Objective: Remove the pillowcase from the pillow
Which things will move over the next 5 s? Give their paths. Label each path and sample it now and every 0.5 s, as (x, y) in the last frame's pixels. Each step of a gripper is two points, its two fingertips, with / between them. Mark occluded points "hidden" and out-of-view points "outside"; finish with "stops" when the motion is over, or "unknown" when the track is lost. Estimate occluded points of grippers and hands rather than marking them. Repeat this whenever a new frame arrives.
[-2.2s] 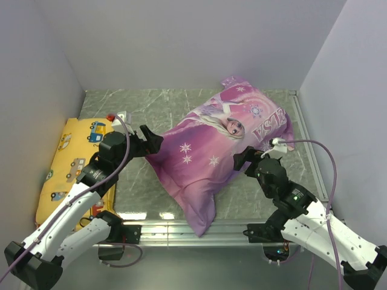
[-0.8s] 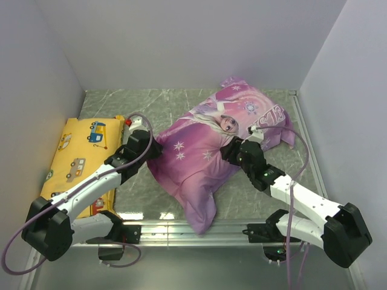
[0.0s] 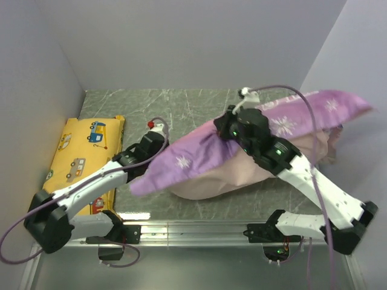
pink and purple pillowcase: (248, 148) (220, 152) (220, 153) (211, 153) (202, 148) (200, 146) (198, 148) (197, 151) (197, 151) (194, 148) (189, 145)
robot's left gripper: (175, 160)/(176, 160) (144, 135)/(163, 133) (170, 164)/(191, 166) (154, 144)/(154, 144) (144, 122)/(144, 122) (146, 116)/(150, 114) (194, 130)/(213, 131) (210, 141)/(224, 143) (210, 141)/(211, 140) (207, 138)/(207, 138) (176, 123)/(176, 123)
robot's right gripper: (215, 120)/(215, 120) (194, 131)/(194, 131) (194, 125)/(194, 125) (199, 108)/(215, 110) (240, 127)/(257, 134) (243, 132)/(245, 133) (223, 130)/(223, 130) (214, 130)/(214, 130) (218, 131)/(230, 135) (229, 144)/(234, 145) (257, 149)/(258, 150)

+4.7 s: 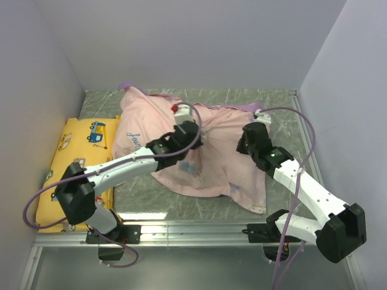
pink and purple pillowcase: (192, 147) (188, 145) (185, 144) (183, 141) (182, 138) (183, 138) (183, 138) (183, 138) (184, 136) (184, 134) (182, 131)
white pillow: hidden hidden (185, 137) (187, 135) (190, 134) (190, 134) (190, 134) (190, 134) (190, 133) (189, 131) (187, 128)
robot's left gripper: (198, 133)/(198, 133) (180, 130)/(180, 130) (180, 130)/(183, 130) (177, 130)/(177, 130) (179, 130)/(181, 130) (187, 127)/(198, 127) (193, 118)/(213, 119) (219, 141)/(240, 146) (225, 136)/(225, 136) (225, 129)/(225, 129) (223, 126)/(224, 126)
robot's right gripper: (241, 142)/(241, 142) (240, 142)/(248, 144) (199, 135)/(214, 134) (238, 141)/(238, 141) (249, 153)/(249, 153) (246, 150)/(246, 150) (246, 151)/(246, 151) (246, 151)/(246, 151) (244, 150)/(246, 151) (231, 139)/(245, 143) (226, 135)/(228, 135)

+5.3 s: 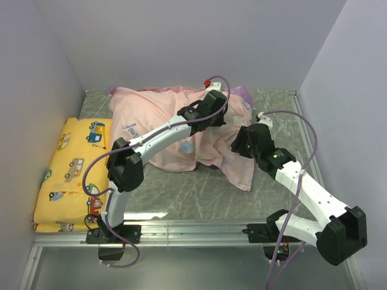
pink and purple pillowcase: (181, 129) (181, 129) (182, 130) (181, 129) (179, 128) (179, 134) (179, 139) (180, 140) (178, 143) (173, 149) (176, 148)
white pillow: (186, 126) (186, 126) (187, 127) (186, 126) (184, 125) (185, 136) (185, 144) (185, 145) (186, 147) (186, 152) (191, 149)
robot's left gripper: (221, 119)/(221, 119) (221, 121)/(221, 121) (221, 122)/(221, 122) (222, 120)/(223, 120) (214, 112)/(214, 112) (208, 134)/(209, 134) (207, 156)/(208, 156) (210, 155)/(210, 155) (207, 156)/(207, 156) (193, 162)/(194, 162) (209, 151)/(209, 151)
robot's right gripper: (233, 144)/(244, 148) (233, 135)/(248, 141) (235, 139)/(235, 139) (238, 146)/(238, 146) (241, 158)/(241, 158) (236, 145)/(236, 145) (242, 140)/(253, 147) (227, 133)/(242, 136) (247, 132)/(247, 132) (235, 132)/(236, 133) (247, 106)/(262, 113)

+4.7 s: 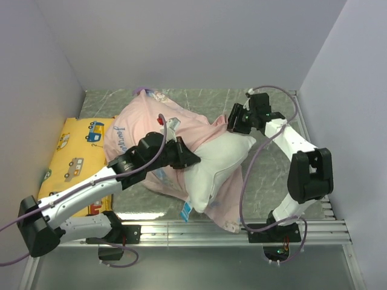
pink and purple pillowcase: (170, 152) (181, 145) (186, 143) (184, 143) (183, 142) (181, 140) (181, 144) (181, 143) (182, 142) (185, 142) (186, 141)
white pillow: (186, 155) (195, 144) (204, 142) (204, 142) (206, 141) (215, 135) (214, 139) stops
robot's left gripper: (199, 158)/(199, 158) (225, 143)/(225, 143) (234, 137)/(245, 136) (206, 126)/(223, 125) (194, 136)/(195, 136) (156, 111)/(156, 111) (161, 131)/(175, 129) (168, 169)/(184, 168) (158, 156)/(158, 156) (138, 139)/(138, 139) (151, 129)/(151, 129)
robot's right gripper: (224, 126)/(233, 130) (243, 108)/(259, 113) (243, 145)/(259, 150) (237, 145)/(254, 149) (244, 144)/(244, 144) (256, 133)/(256, 133) (258, 145)/(258, 145) (259, 145)/(259, 145) (260, 139)/(260, 139) (252, 138)/(262, 142) (238, 136)/(257, 136)

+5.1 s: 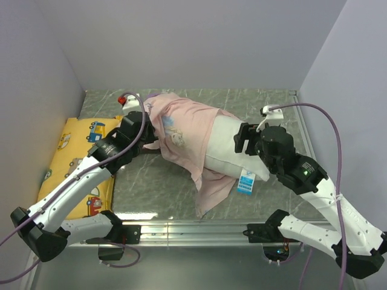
pink and purple pillowcase: (186, 141) (176, 149) (169, 152) (169, 154) (172, 158) (178, 153) (174, 148) (173, 143) (171, 137) (158, 133) (165, 136)
white pillow: (213, 139) (208, 132) (199, 127) (205, 140) (209, 168) (210, 165) (209, 158) (207, 151) (207, 148) (211, 140) (217, 143)
robot's left gripper: (153, 128)/(153, 128) (158, 102)/(158, 102) (160, 116)/(161, 116) (170, 112)/(183, 110) (170, 108)/(188, 105) (175, 138)/(193, 141) (203, 158)/(203, 158) (197, 148)/(197, 148) (198, 139)/(198, 139) (142, 128)/(142, 128) (161, 138)/(161, 138)
robot's right gripper: (235, 136)/(255, 135) (229, 135)/(251, 132) (219, 152)/(239, 150) (203, 145)/(203, 145) (196, 139)/(196, 139) (201, 131)/(201, 131) (199, 131)/(214, 132) (237, 137)/(257, 141) (243, 156)/(243, 156) (257, 142)/(257, 142) (234, 138)/(252, 139)

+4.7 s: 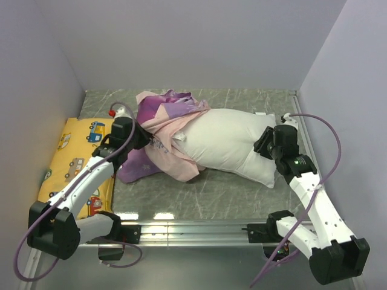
pink and purple pillowcase: (161, 136) (169, 136) (179, 135) (185, 135) (186, 135) (186, 131) (189, 130) (190, 140) (192, 145) (189, 141) (180, 132)
white pillow: (213, 141) (221, 144) (231, 135) (233, 128) (231, 126) (234, 126) (243, 129) (250, 133) (252, 136) (250, 135) (247, 134)
robot's left gripper: (152, 136)/(152, 136) (163, 138)/(163, 138) (156, 137)/(170, 131) (150, 156)/(166, 150) (151, 176)/(167, 170) (156, 161)/(156, 161) (97, 135)/(97, 135) (114, 125)/(125, 115) (158, 127)/(173, 123) (175, 124)/(175, 124) (122, 111)/(122, 111)
robot's right gripper: (255, 144)/(263, 147) (207, 151)/(227, 147) (221, 149)/(221, 149) (229, 143)/(229, 143) (227, 138)/(227, 138) (230, 136)/(230, 136) (249, 134)/(249, 134) (254, 142)/(254, 142) (252, 145)/(252, 145) stops

